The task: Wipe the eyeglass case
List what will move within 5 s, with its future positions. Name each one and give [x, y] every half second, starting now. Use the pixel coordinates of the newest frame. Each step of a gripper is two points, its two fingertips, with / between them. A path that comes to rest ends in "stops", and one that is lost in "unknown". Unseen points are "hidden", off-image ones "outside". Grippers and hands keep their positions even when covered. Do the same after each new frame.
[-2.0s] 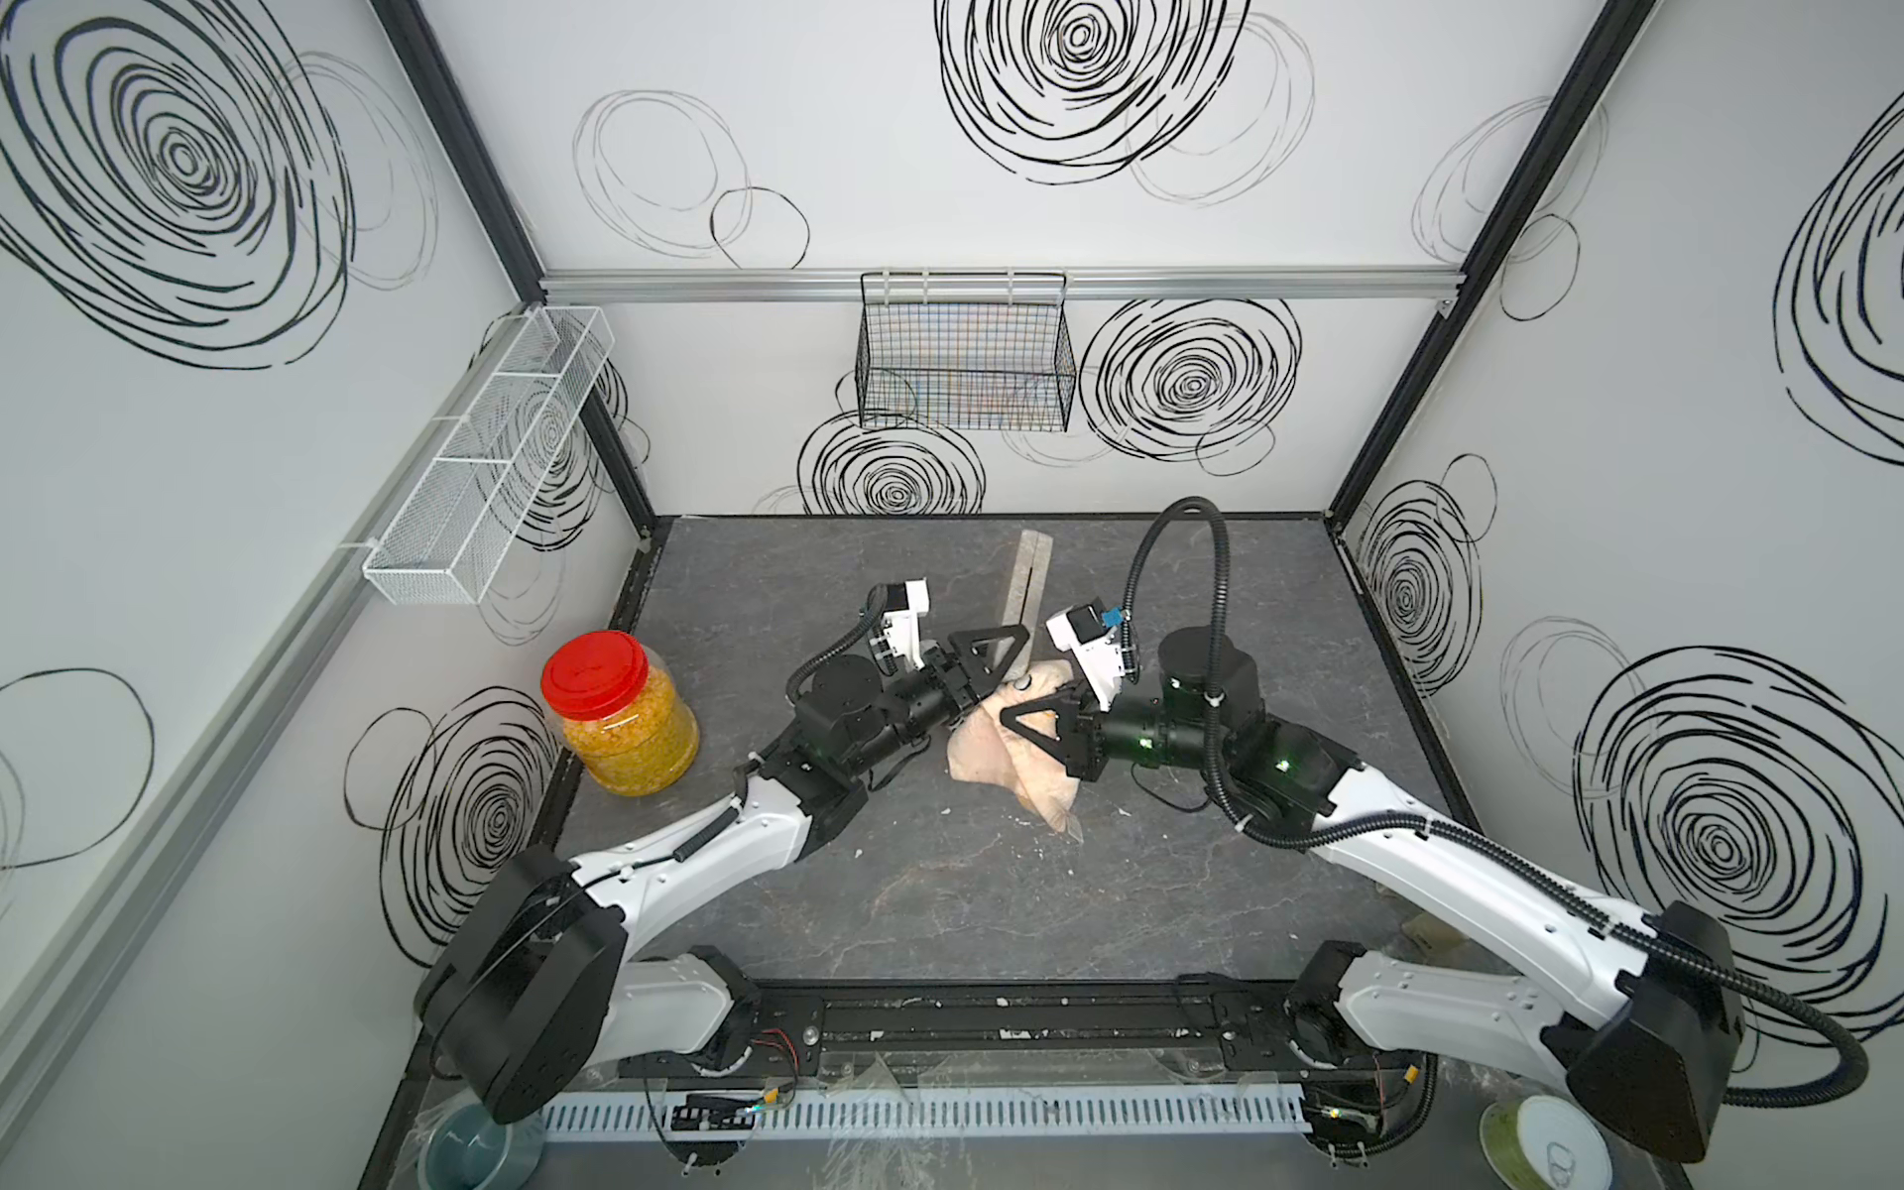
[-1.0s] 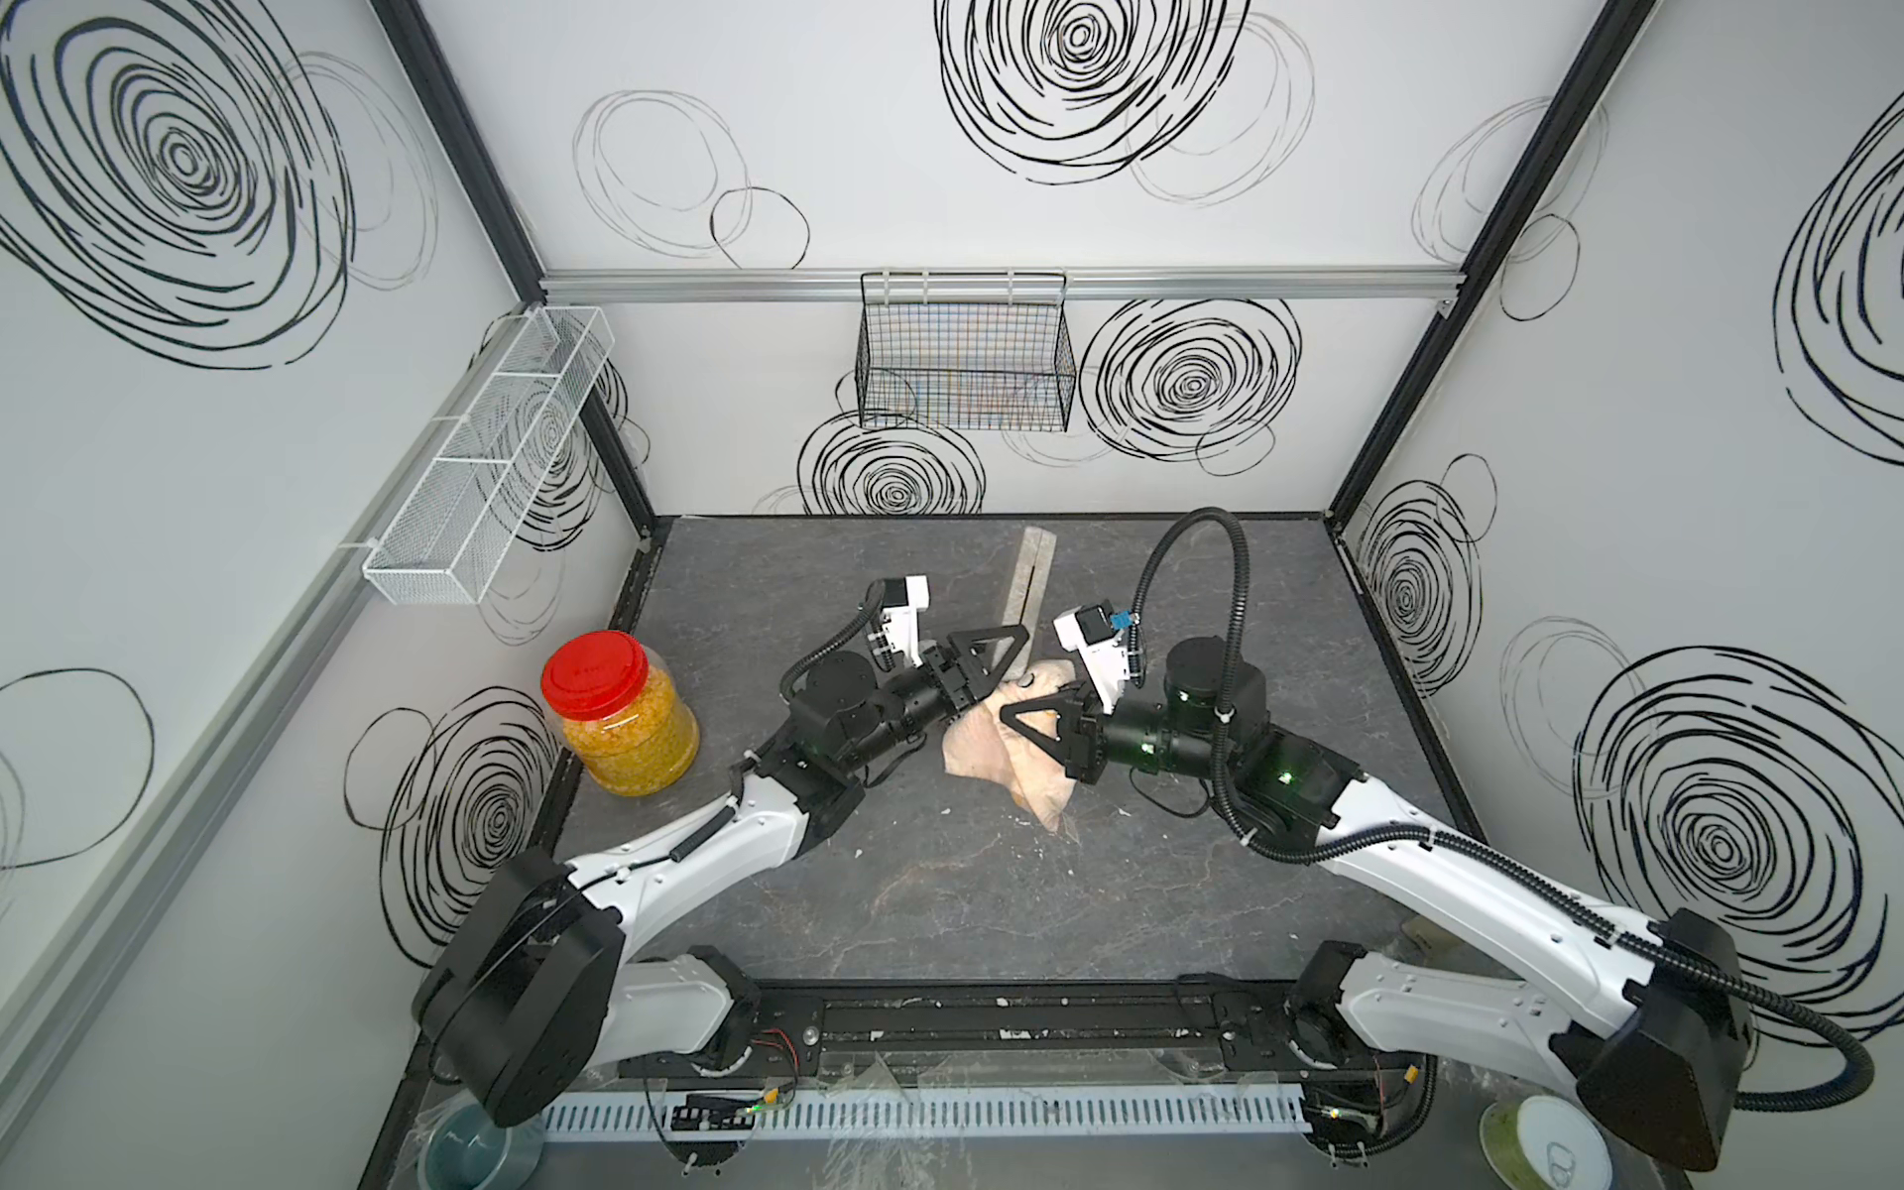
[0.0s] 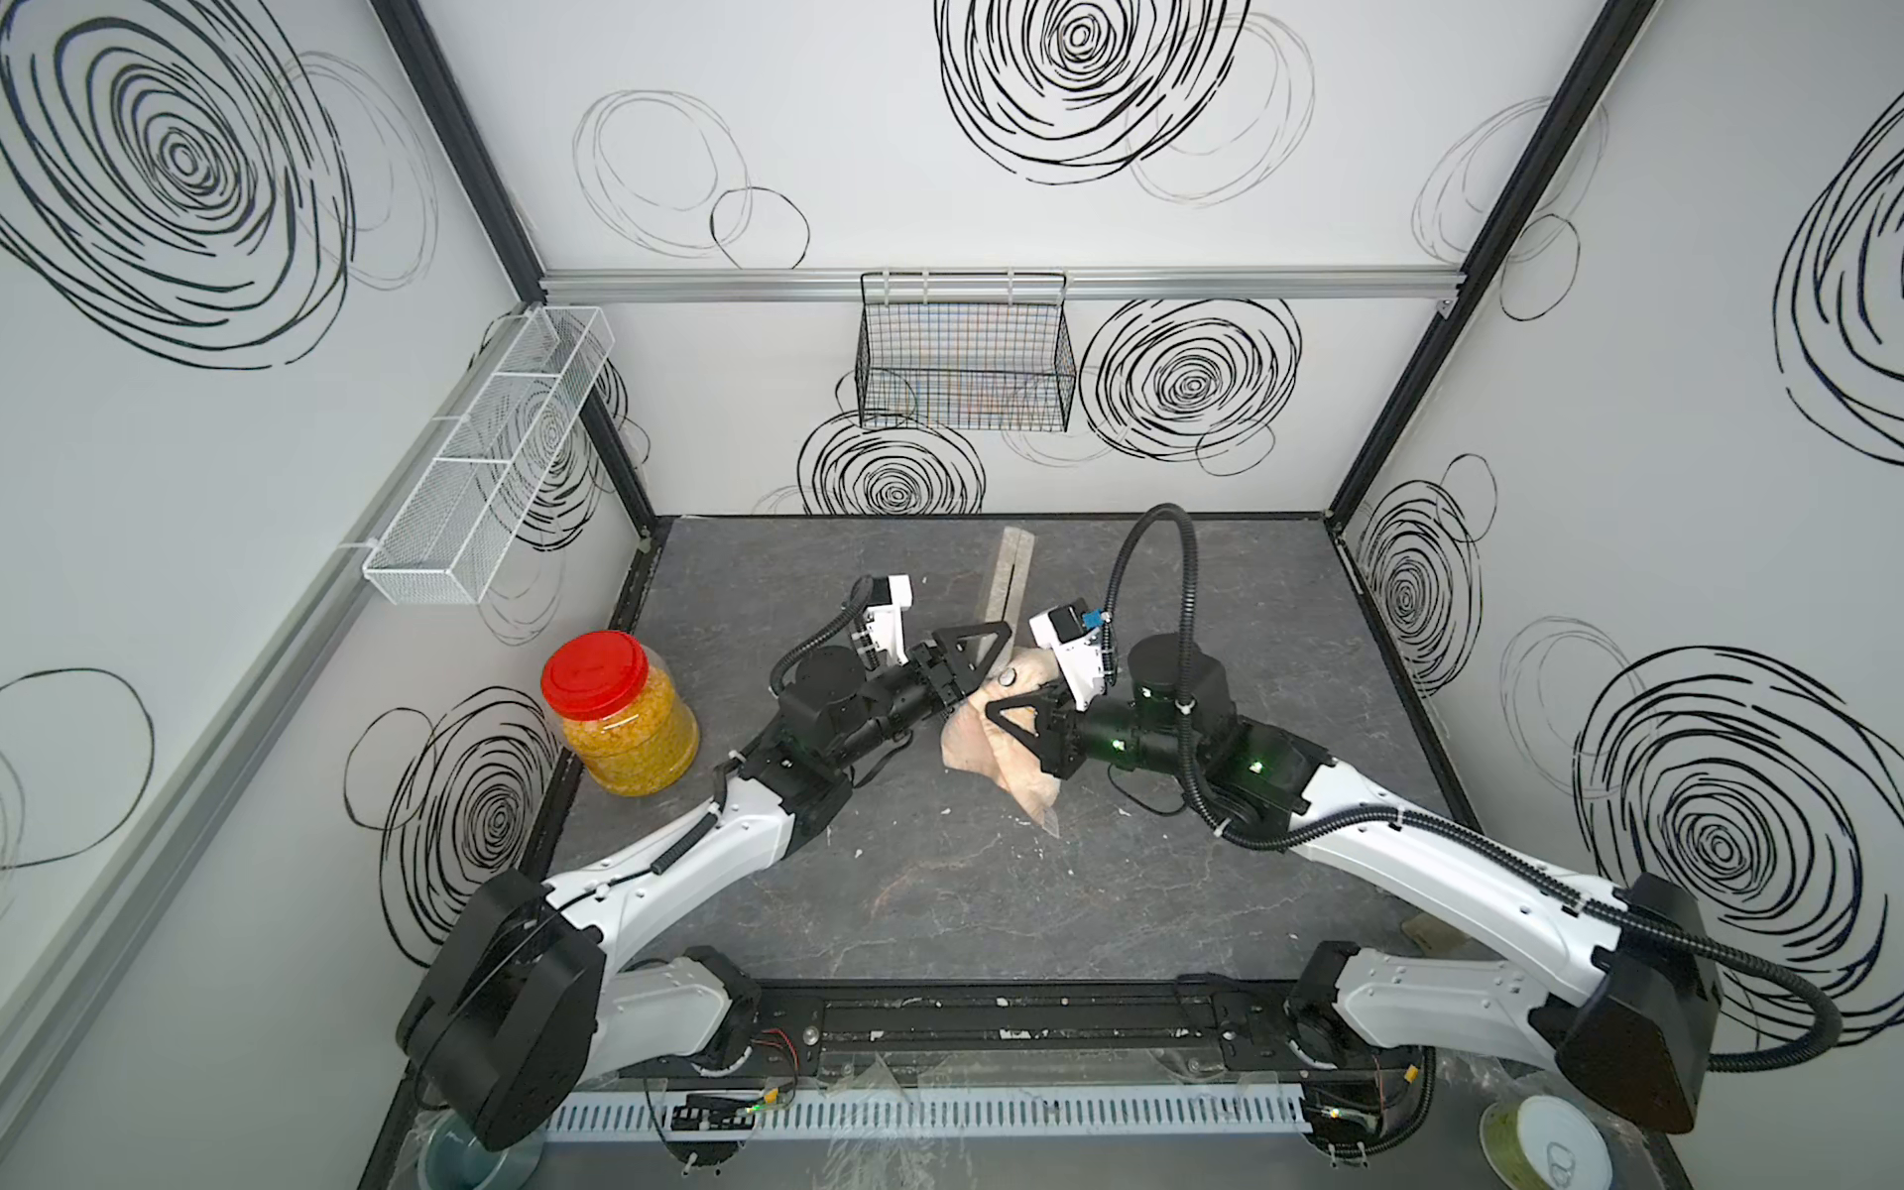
grey rectangular eyeglass case: [1003, 607] [1006, 607] [1006, 602] [1004, 598] [1007, 599] [1009, 602] [1014, 605] [1014, 607] [1011, 612] [995, 671] [967, 782]
pink and yellow cloth: [1006, 735] [1007, 735] [1006, 732] [1006, 729] [1011, 730] [1014, 732] [1014, 732] [1014, 732] [1016, 737] [1057, 728] [1134, 707]
robot's left gripper: [990, 646]/[1010, 632] [996, 646]/[1016, 633] [992, 643]/[1010, 631] [989, 639]/[1007, 628] [992, 641]/[1009, 630] [994, 643]/[1011, 632] [1002, 649]/[1019, 639] [1002, 650]/[1020, 640] [1002, 645]/[1019, 635] [983, 682]/[1016, 681] [900, 839]/[951, 843]
robot's right gripper: [991, 705]/[996, 702] [1006, 702]/[1010, 698] [998, 709]/[1003, 706] [987, 705]/[993, 702] [994, 707]/[998, 703] [984, 716]/[989, 712] [992, 707]/[997, 704] [989, 711]/[994, 708] [991, 717]/[995, 714] [1059, 675]/[1065, 672] [1118, 686]/[1124, 685]

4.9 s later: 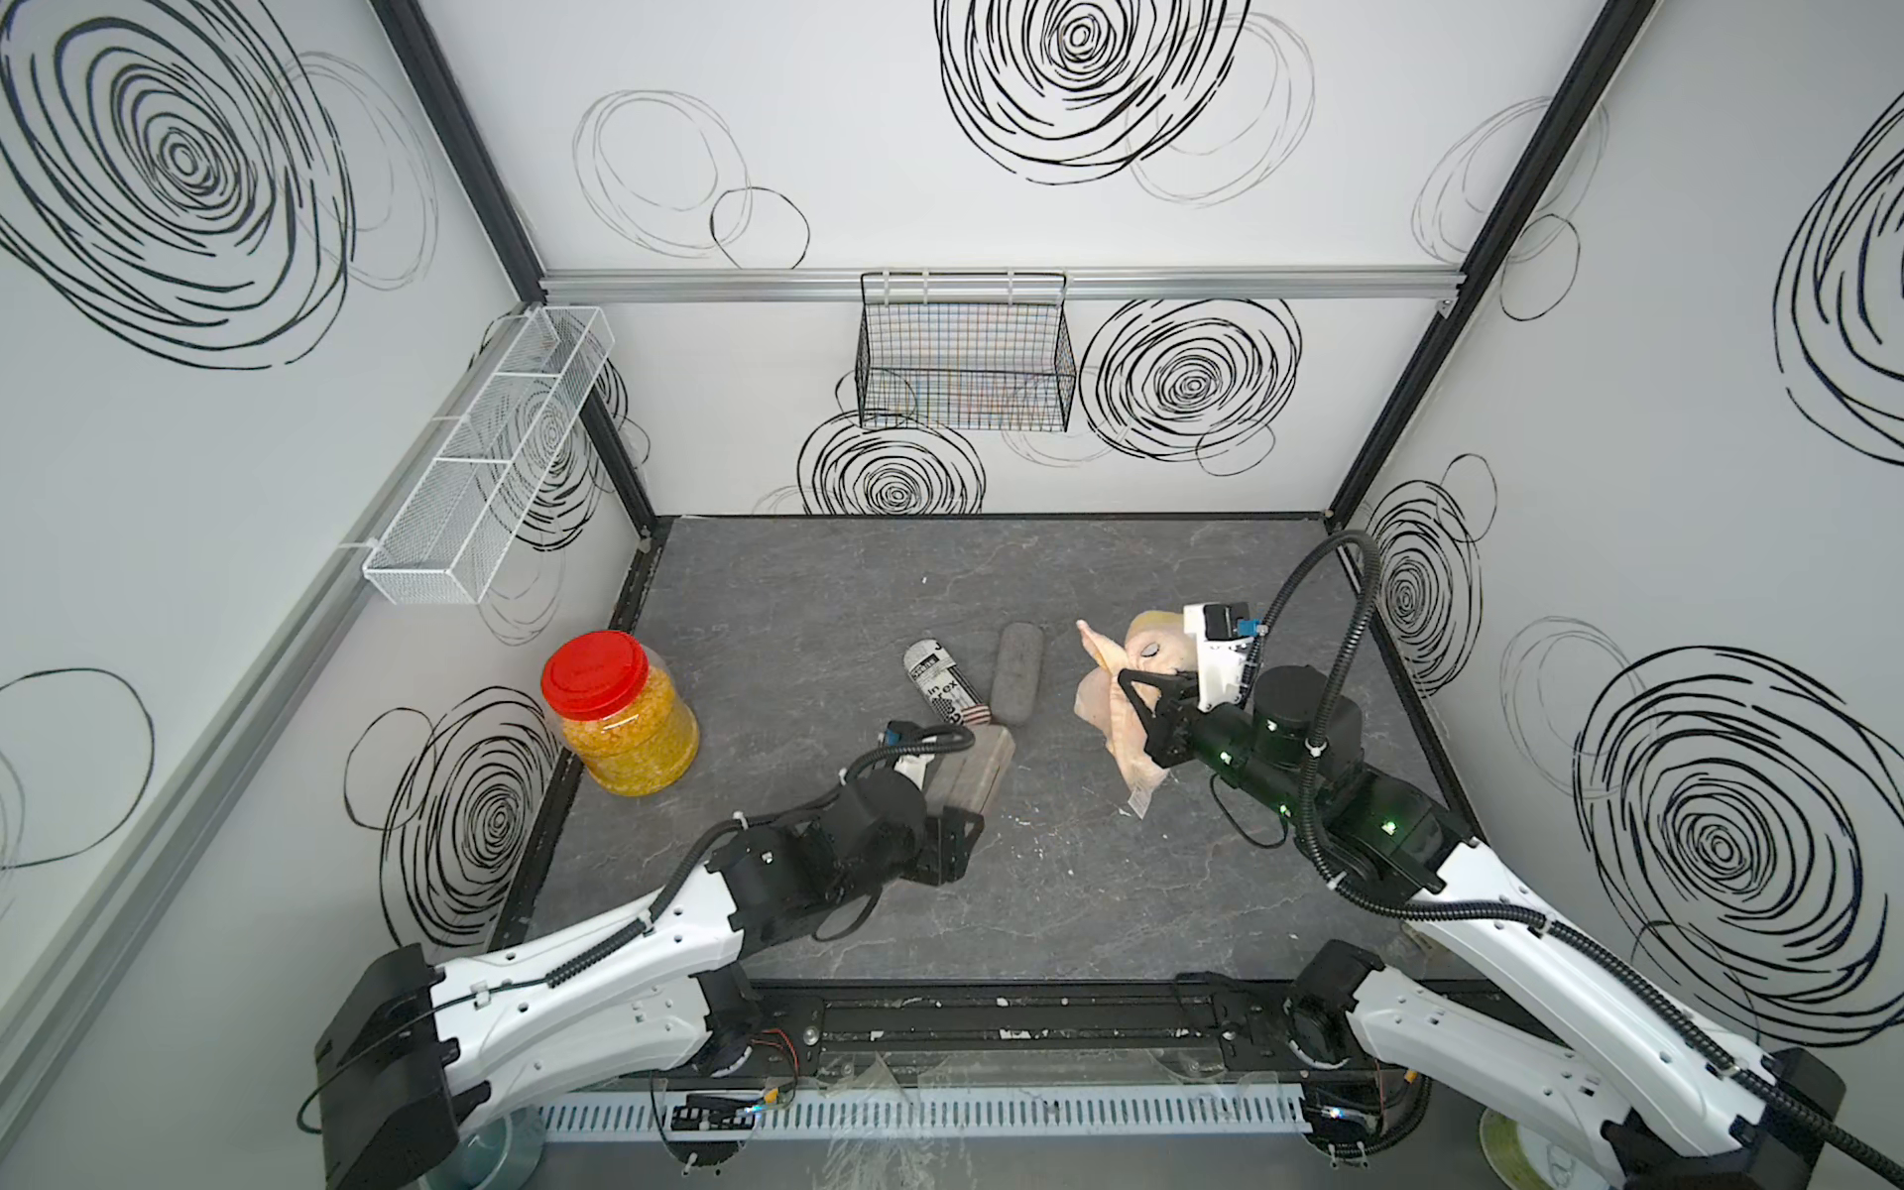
grey rectangular eyeglass case: [967, 782] hidden hidden hidden [982, 806] hidden [985, 813] [985, 818] [987, 835] [990, 858] [994, 863]
pink and yellow cloth: [1136, 702] [1125, 726] [1122, 729] [1125, 726] [1180, 725] [1225, 722] [1219, 726] [1215, 726] [1209, 729] [1201, 734] [1196, 738]
robot's left gripper: [929, 811]/[979, 819] [863, 852]/[916, 848] [876, 851]/[935, 846] [926, 870]/[990, 874] [1077, 835]/[1138, 863] [1011, 756]/[1074, 799] [982, 764]/[1035, 814] [982, 780]/[1034, 831] [960, 815]/[1015, 866] [938, 863]/[989, 908] [949, 877]/[993, 916]
robot's right gripper: [1122, 675]/[1129, 674] [1107, 705]/[1114, 704] [1106, 707]/[1112, 705] [1108, 706]/[1114, 704] [1167, 703]/[1174, 702] [1213, 699]/[1221, 698] [1203, 702]/[1211, 701] [1201, 703]/[1209, 702] [1196, 705]/[1203, 704] stops

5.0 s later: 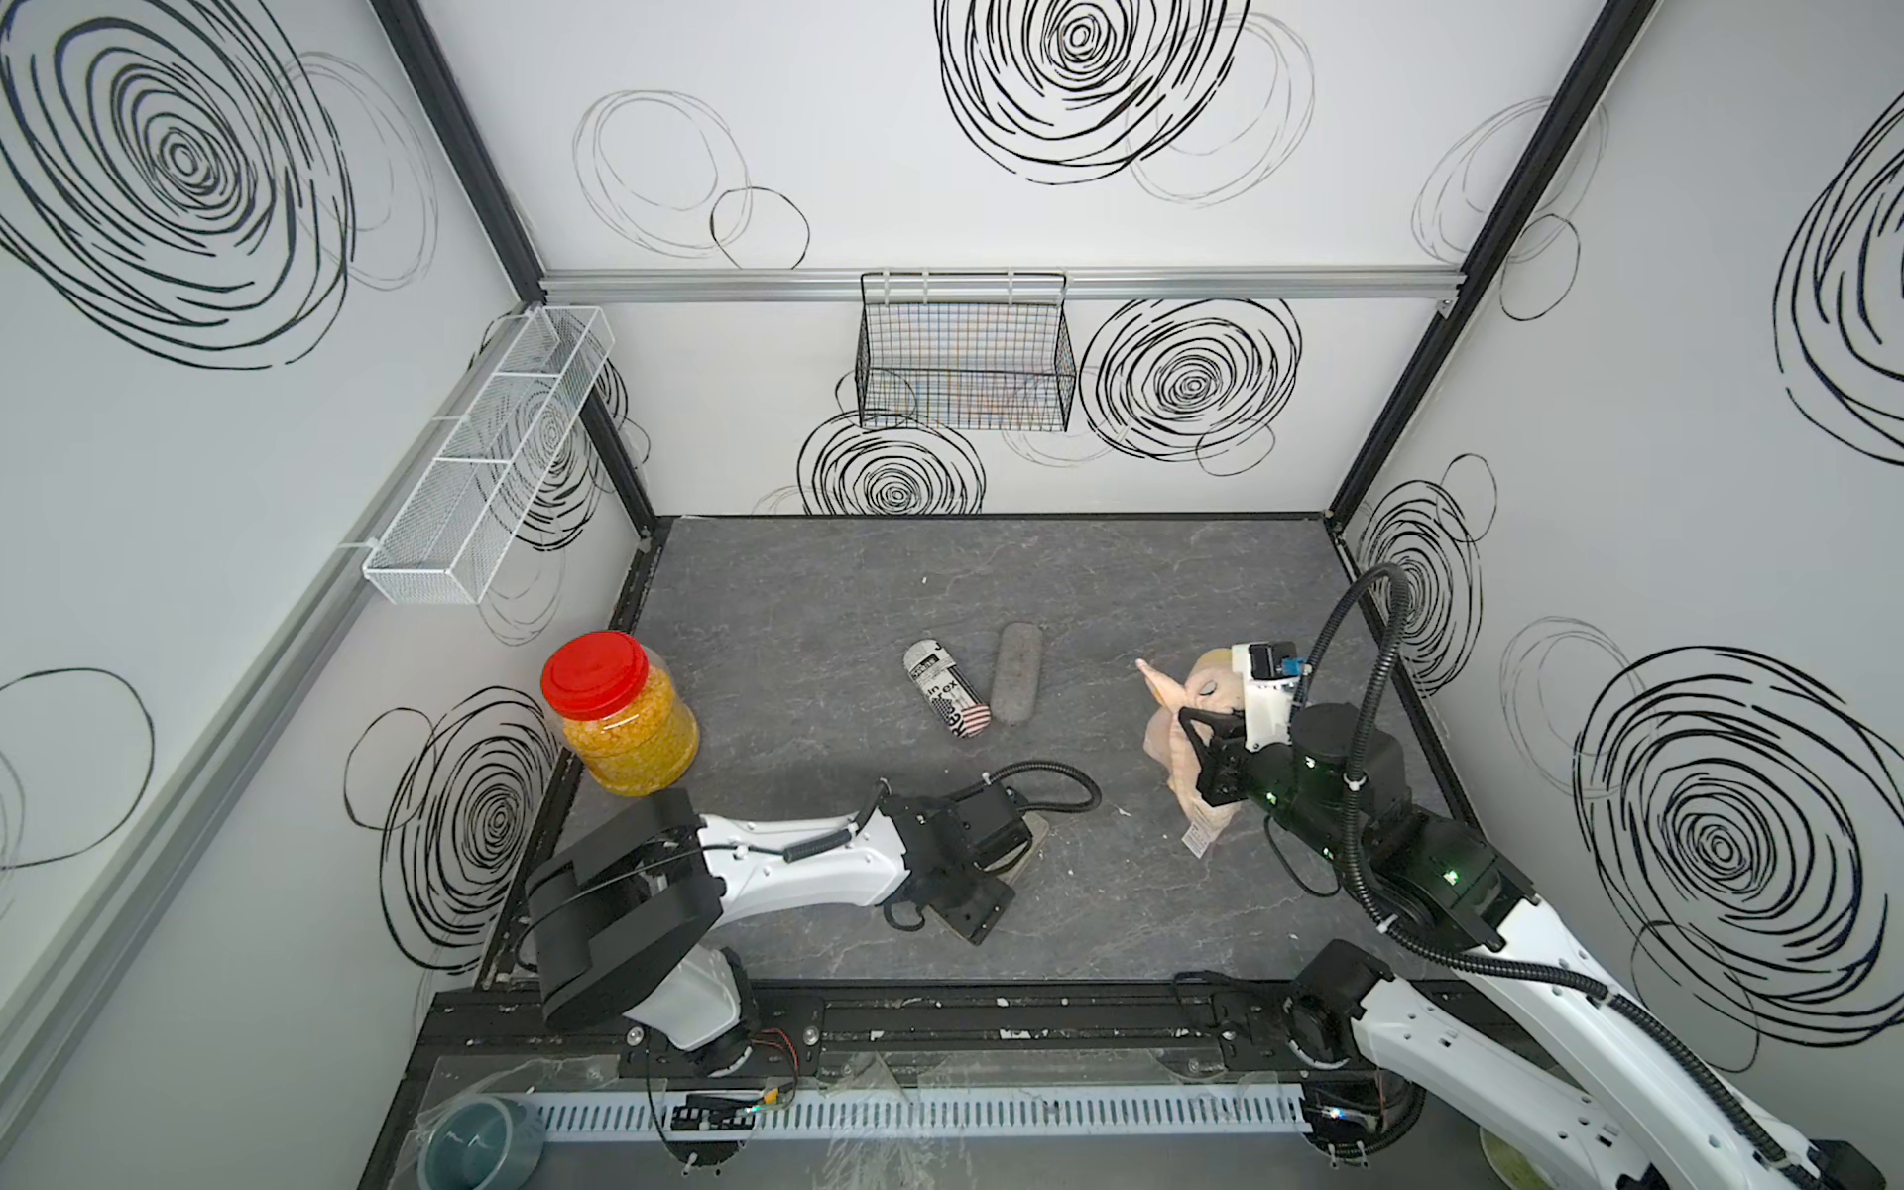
grey rectangular eyeglass case: [994, 863] [1031, 801] [1052, 786] [1069, 784] [1082, 805] [1070, 791] [1068, 788] [1063, 774] [1062, 756] [1067, 765] [1077, 779]
pink and yellow cloth: [1196, 738] [1146, 763] [1141, 744] [1143, 718] [1113, 725] [1123, 718] [1082, 736] [1145, 712] [1156, 693] [1138, 700] [1129, 689]
robot's left gripper: [949, 877]/[993, 916] [989, 840]/[1031, 867] [1026, 805]/[1060, 823] [1044, 810]/[1082, 842] [1046, 808]/[1087, 849] [1031, 789]/[1073, 828] [1034, 789]/[1075, 828] [1028, 790]/[1069, 828] [1028, 774]/[1049, 800] [1047, 792]/[1058, 821] [1049, 790]/[1059, 822]
robot's right gripper: [1184, 712]/[1192, 711] [1139, 747]/[1145, 745] [1075, 771]/[1079, 767] [1117, 704]/[1123, 702] [1078, 742]/[1083, 740] [1090, 734]/[1095, 732] [1052, 765]/[1057, 761] [1140, 694]/[1146, 694] [1144, 681]/[1146, 680] [1112, 684]/[1114, 683] [1147, 678]/[1148, 675]

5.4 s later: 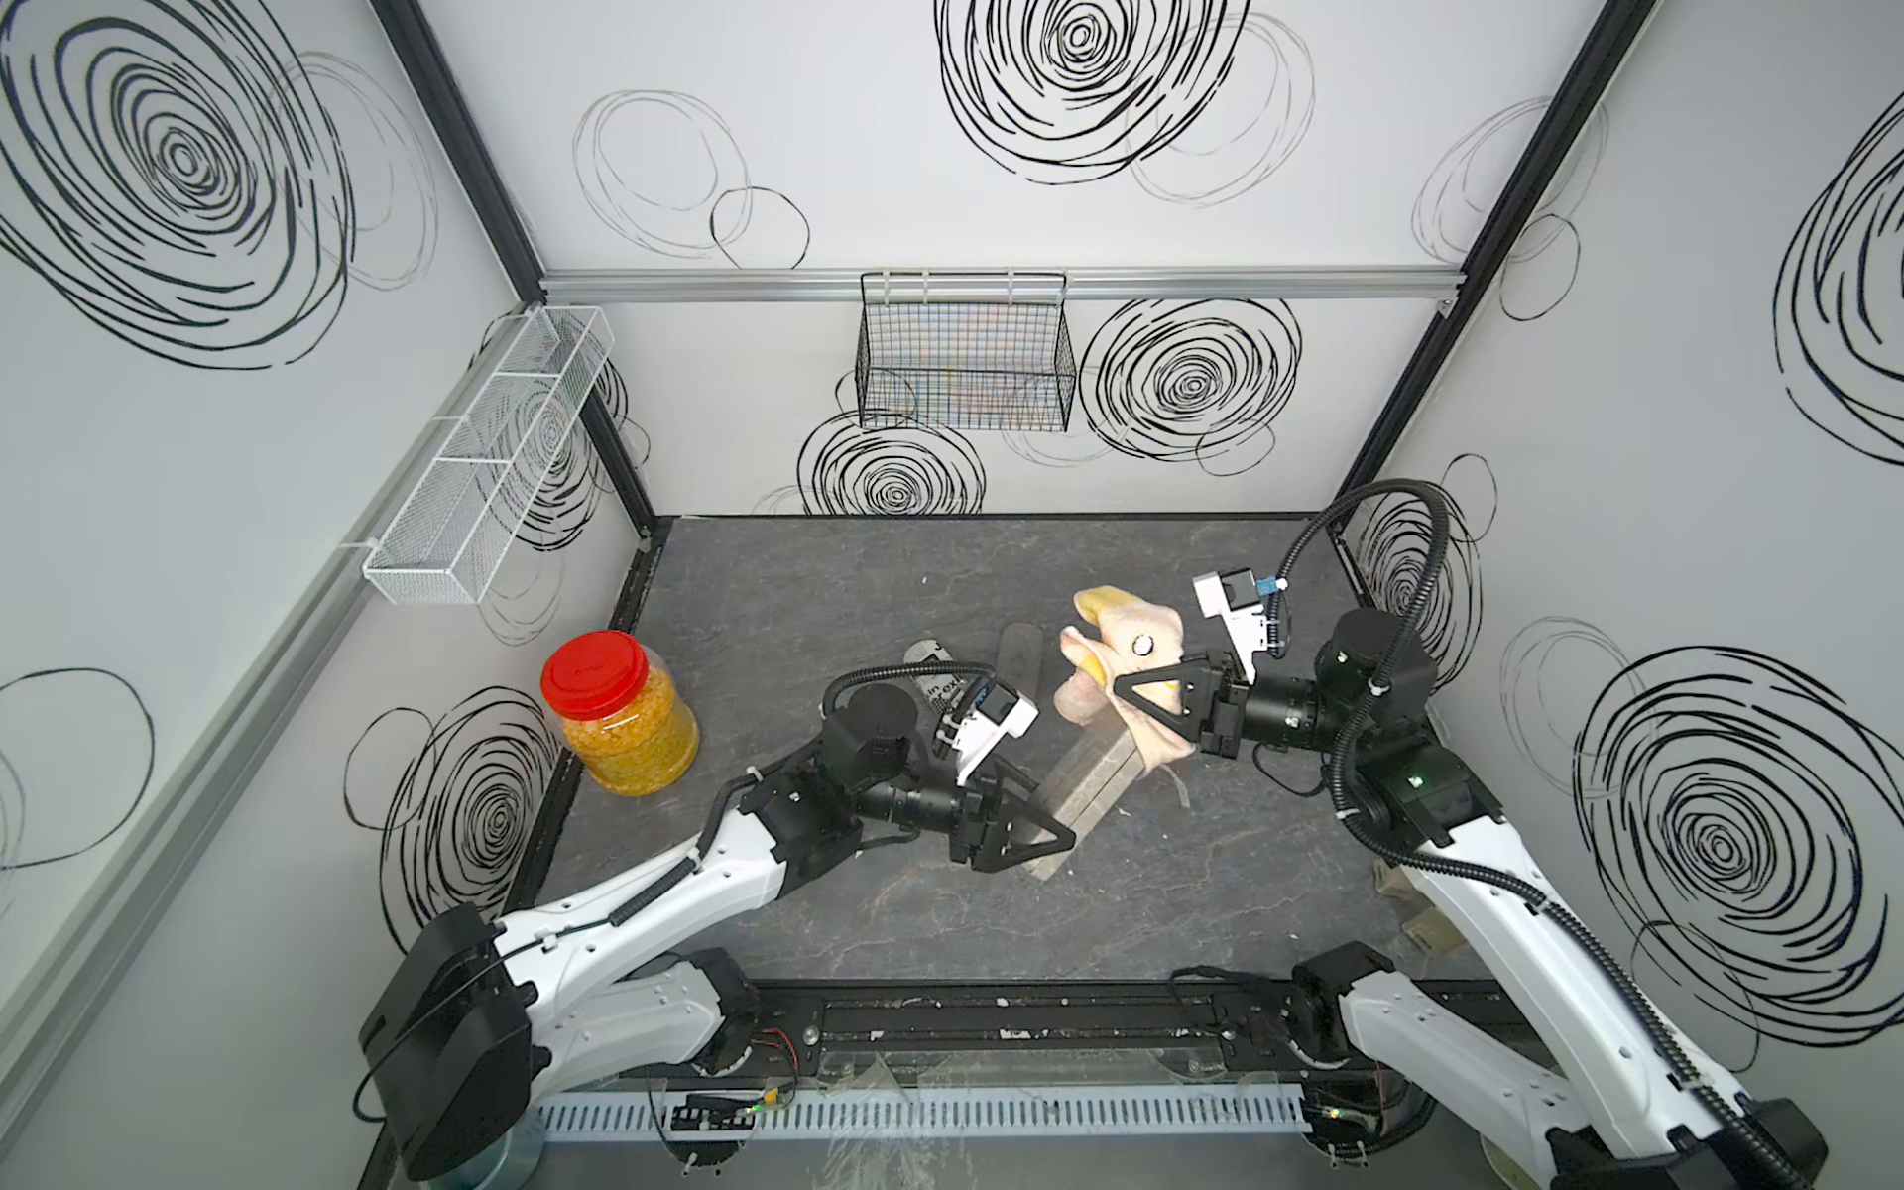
grey rectangular eyeglass case: [1086, 791] [1075, 765] [1064, 738] [1053, 711] [1033, 718] [931, 718] [837, 747] [843, 747] [844, 772] [842, 807] [842, 812]
pink and yellow cloth: [1125, 675] [1120, 703] [1115, 731] [1110, 759] [1142, 713] [1154, 712] [1151, 726] stops
robot's left gripper: [1060, 809]/[1072, 841] [1042, 766]/[1061, 795] [1042, 732]/[1059, 757] [1035, 739]/[1051, 760] [1030, 750]/[1048, 771] [899, 751]/[946, 755] [804, 774]/[855, 769] [806, 782]/[856, 781] [814, 773]/[865, 772] [809, 842]/[864, 836] [813, 851]/[879, 844]
robot's right gripper: [1117, 683]/[1118, 680] [1131, 673]/[1135, 672] [1118, 705]/[1121, 702] [1077, 751]/[1081, 746] [1089, 722]/[1095, 717] [1132, 697]/[1139, 694] [1134, 714]/[1140, 711] stops

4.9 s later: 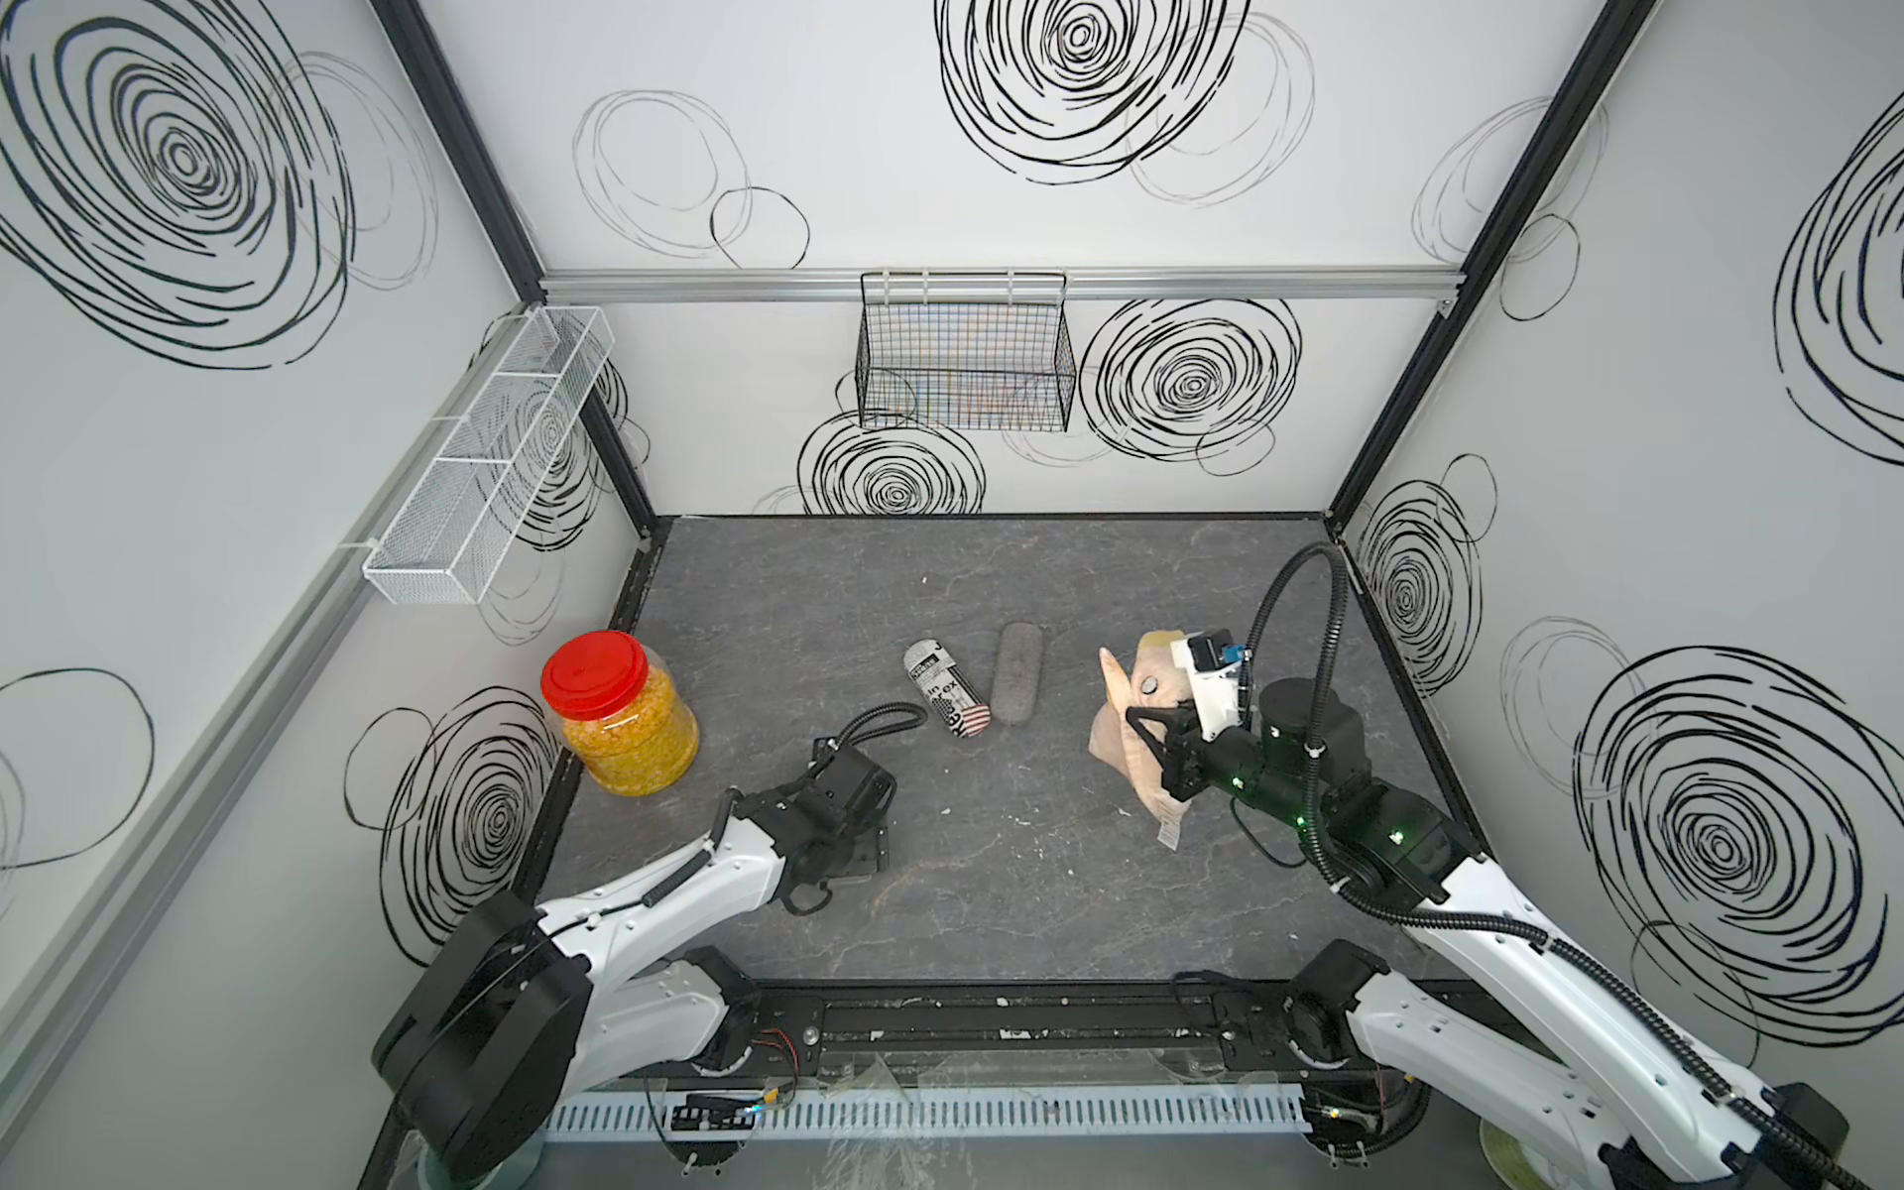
pink and yellow cloth: [1145, 726] [1145, 726] [1149, 728] [1152, 730] [1153, 732] [1145, 733] [1101, 708] [1068, 700] stops
newspaper-print eyeglass case: [946, 684] [946, 684] hidden hidden hidden [950, 704] [1003, 727] [1035, 741] hidden hidden hidden
robot's left gripper: [814, 849]/[875, 843] [830, 758]/[903, 747] [911, 698]/[979, 690] [923, 707]/[985, 699] [907, 710]/[962, 705] [931, 712]/[974, 717] [991, 726]/[1028, 753] [1004, 748]/[1039, 783] stops
robot's right gripper: [1130, 713]/[1136, 710] [1130, 712]/[1137, 709] [1141, 710]/[1148, 707] [1143, 716]/[1149, 713] [1139, 719]/[1145, 716] [1135, 717]/[1141, 715] [1084, 679]/[1089, 677] [1050, 685]/[1054, 684] [1048, 692]/[1053, 690] [1029, 712]/[1034, 710] [1047, 703]/[1052, 701]

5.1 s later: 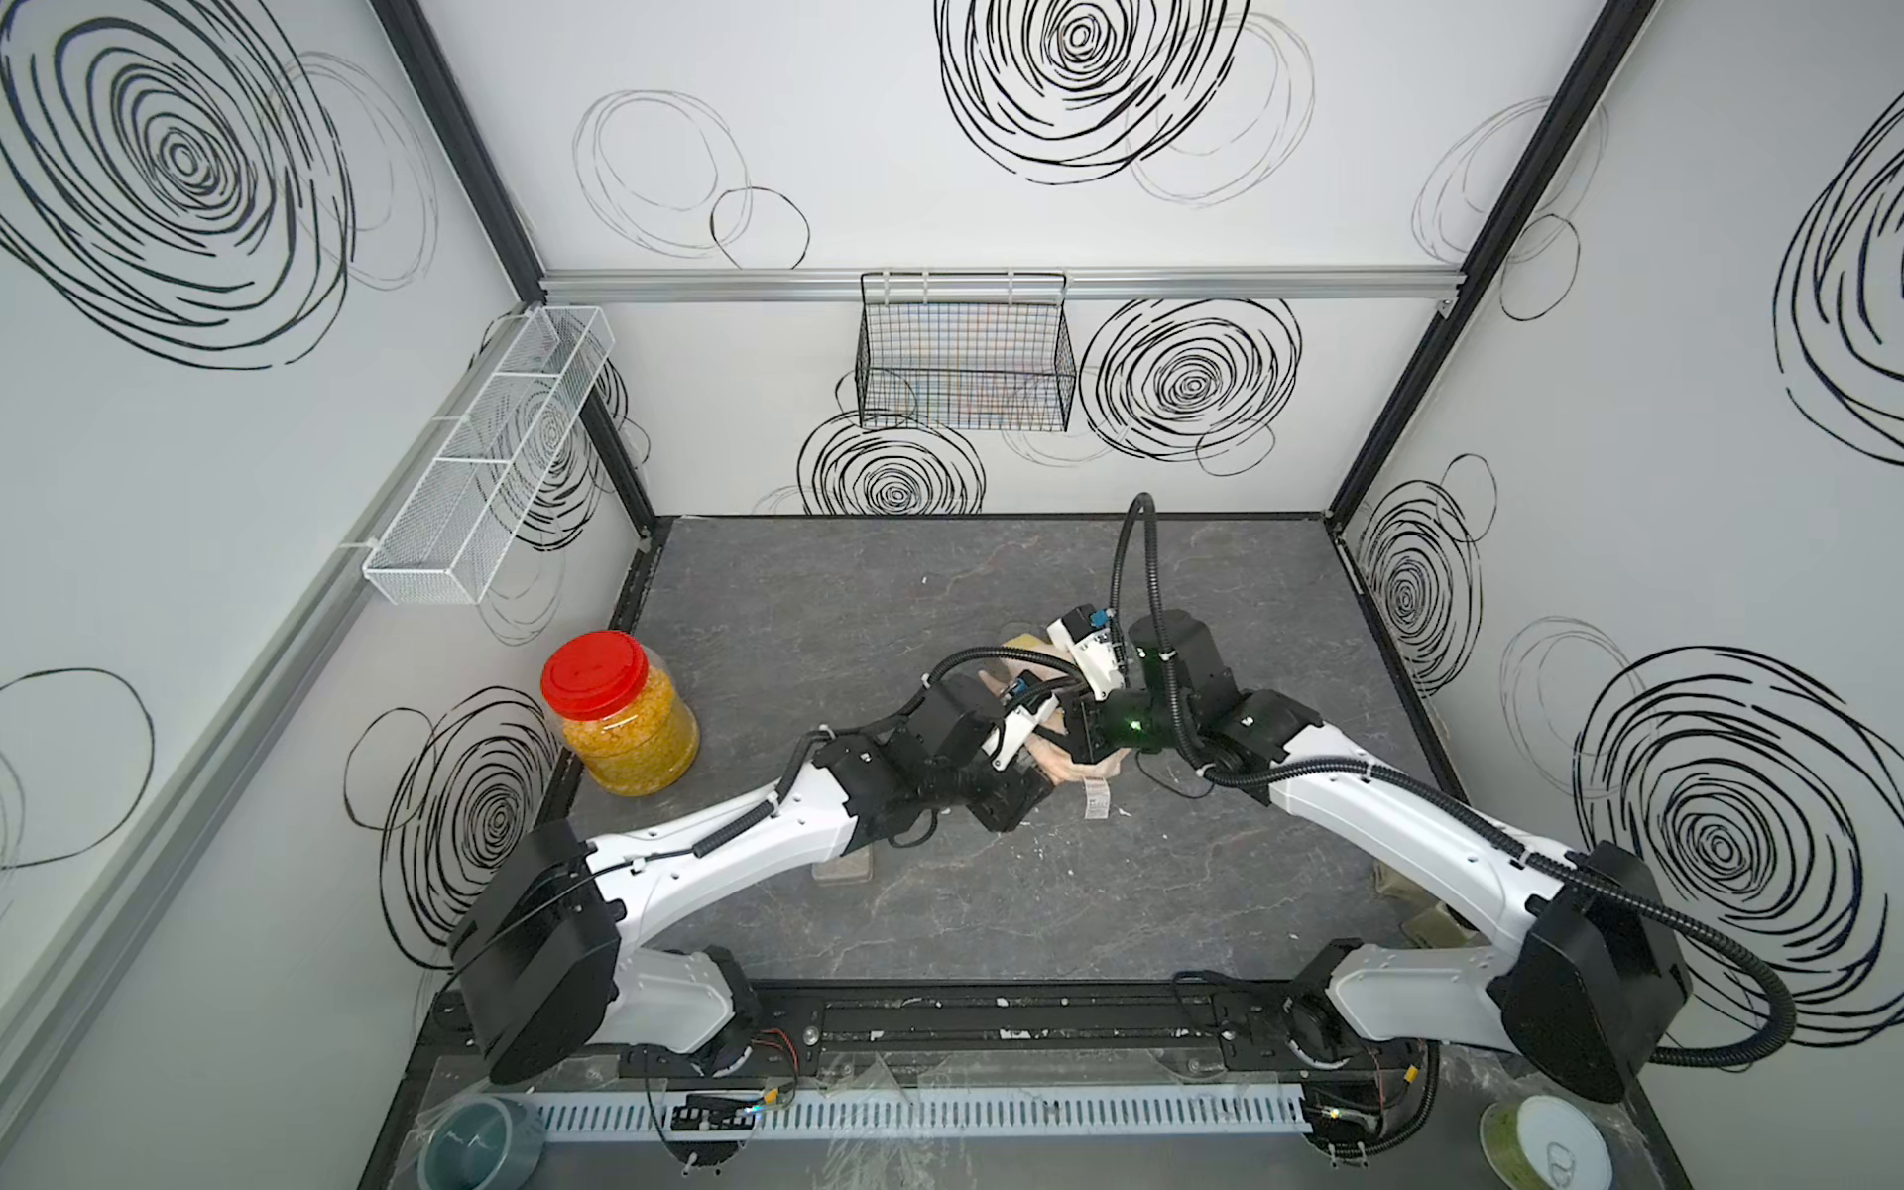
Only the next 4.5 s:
pink and yellow cloth: [1059, 711] [1104, 687] [1101, 684] [1099, 688] [1069, 701] [1122, 680] [1088, 737] [1086, 753] [1074, 791] [1128, 750]
newspaper-print eyeglass case: hidden [1038, 732] [1038, 729] [1038, 731] hidden [1044, 708] [1044, 679] [1050, 696] [1059, 717] [1053, 723]
robot's left gripper: [1015, 753]/[1050, 786] [1018, 745]/[1051, 763] [1021, 745]/[1049, 754] [1031, 741]/[1057, 752] [1029, 746]/[1055, 756] [1028, 733]/[1052, 735] [1027, 700]/[1044, 701] [1031, 717]/[1051, 723] [1038, 733]/[1058, 744] [1029, 739]/[1050, 752]
robot's right gripper: [1029, 718]/[1034, 716] [1081, 690]/[1086, 688] [1083, 688]/[1090, 686] [1053, 722]/[1059, 718] [1064, 709]/[1070, 704] [1098, 683]/[1105, 681] [1092, 715]/[1097, 711] [1070, 733]/[1076, 728] [1054, 764]/[1060, 759] [1095, 727]/[1102, 722]

